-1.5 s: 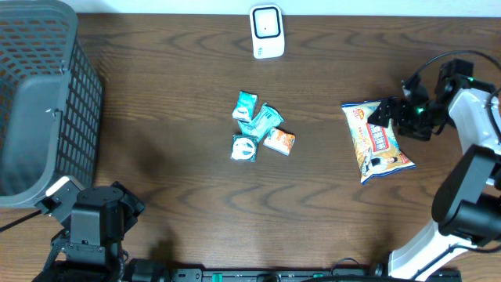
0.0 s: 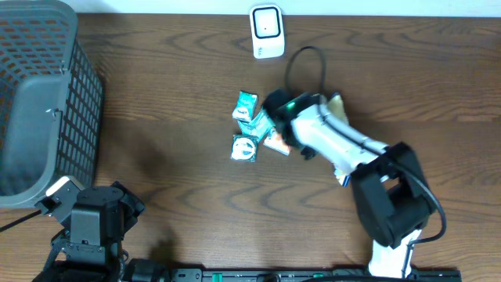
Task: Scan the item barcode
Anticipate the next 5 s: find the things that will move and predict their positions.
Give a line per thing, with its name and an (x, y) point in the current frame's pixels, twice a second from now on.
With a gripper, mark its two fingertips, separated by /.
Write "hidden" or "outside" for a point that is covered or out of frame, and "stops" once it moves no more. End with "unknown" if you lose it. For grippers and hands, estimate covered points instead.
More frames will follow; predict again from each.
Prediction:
yellow and white snack bag: (338, 139) (323, 144) (307, 148) (301, 150) (301, 150) (313, 149) (323, 151) (325, 152) (326, 154) stops
small teal tissue pack: (245, 106) (245, 101) (246, 96) stops
dark square packet with white ring: (244, 148) (237, 147) (231, 147) stops
small orange packet: (279, 141) (270, 142) (261, 144) stops
robot's right gripper: (336, 137)/(336, 137) (301, 143)/(310, 141) (247, 158)/(279, 155) (244, 161)/(274, 157) (287, 127)/(292, 127) (300, 147)/(303, 147) (309, 153)/(315, 152) (320, 141)/(329, 140) (323, 151)/(329, 150) (321, 155)/(340, 151) (320, 174)/(335, 171)

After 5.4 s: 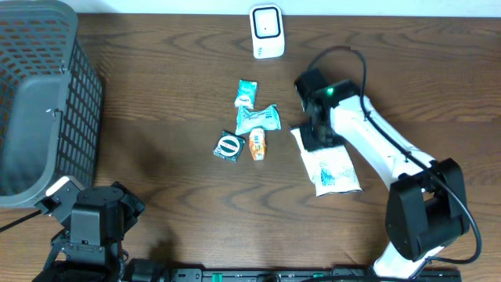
yellow and white snack bag: (326, 158) (326, 158) (326, 158) (326, 158) (321, 151) (313, 139) stops
robot's right gripper: (312, 144)/(327, 141) (306, 135)/(319, 133) (311, 138)/(327, 135) (320, 148)/(337, 145) (313, 148)/(329, 146) (299, 107)/(320, 108) (317, 154)/(330, 153) (315, 157)/(321, 156) (306, 116)/(319, 116) (301, 127)/(320, 125) (315, 149)/(337, 146)

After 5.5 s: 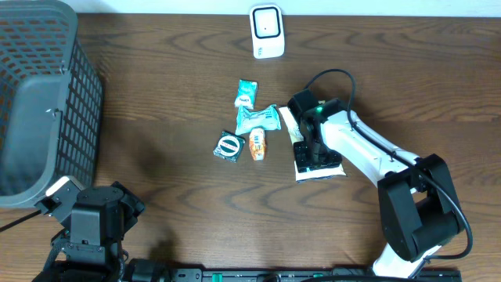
robot's right gripper: (303, 168)/(323, 166) (307, 142)/(345, 137) (288, 139)/(326, 135) (281, 140)/(319, 135) (316, 121)/(349, 126) (318, 121)/(354, 126) (337, 125)/(361, 130) (369, 129)/(369, 129) (331, 125)/(359, 131) (296, 126)/(334, 125) (290, 142)/(325, 137)

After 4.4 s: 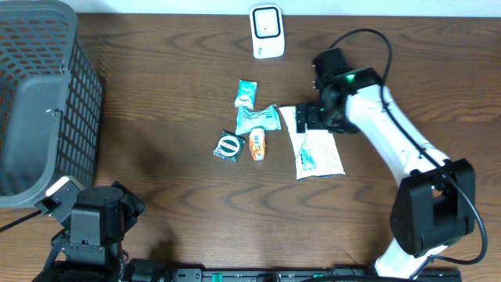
yellow and white snack bag: (312, 140) (312, 140) (312, 140) (312, 140) (312, 140) (320, 136) (303, 129) (312, 137) (330, 151) (333, 154) (329, 154)
robot's right gripper: (300, 126)/(337, 127) (290, 138)/(326, 134) (289, 147)/(325, 140) (284, 147)/(319, 140) (288, 147)/(321, 141) (315, 144)/(322, 143) (297, 133)/(297, 133) (310, 151)/(313, 153) (341, 140)/(358, 155) (330, 139)/(359, 151) (328, 156)/(328, 156)

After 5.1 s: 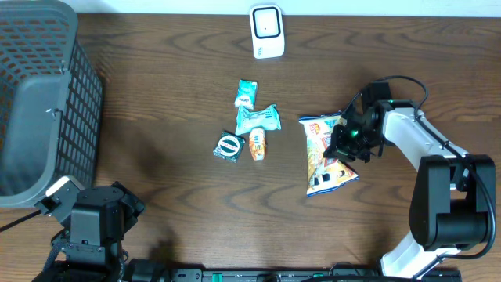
yellow and white snack bag: (328, 154) (326, 95) (300, 36) (274, 35) (265, 76) (265, 77) (268, 88) (266, 94) (269, 50) (273, 18) (282, 27)
small teal tissue pack: (246, 94) (246, 94) (246, 94) (245, 95) (240, 101) (240, 101) (237, 104) stops
long teal packet: (258, 120) (258, 120) (258, 120) (257, 120) (257, 120) (256, 121) (253, 126) (248, 129) stops
robot's right gripper: (327, 155)/(327, 155) (326, 95)/(326, 95) (301, 29)/(301, 29) (276, 7)/(276, 7) (277, 9)/(281, 14) (274, 51)/(297, 56) (265, 98)/(285, 94) (269, 101)/(269, 101) (275, 43)/(275, 43) (269, 23)/(269, 23) (275, 34)/(275, 34)

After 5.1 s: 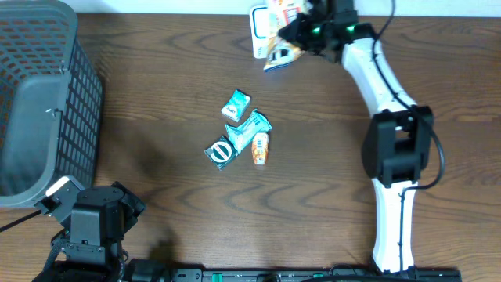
yellow and white snack bag: (284, 29) (353, 50) (425, 83) (496, 115) stops
robot's right gripper: (284, 32)/(284, 32) (399, 40)/(399, 40) (468, 74)/outside (397, 58)/(420, 79) (328, 84)/(359, 95) (291, 96)/(324, 97) (273, 99)/(306, 97) (250, 105)/(283, 100) (251, 99)/(287, 95) (275, 87)/(312, 89) (250, 106)/(286, 104)

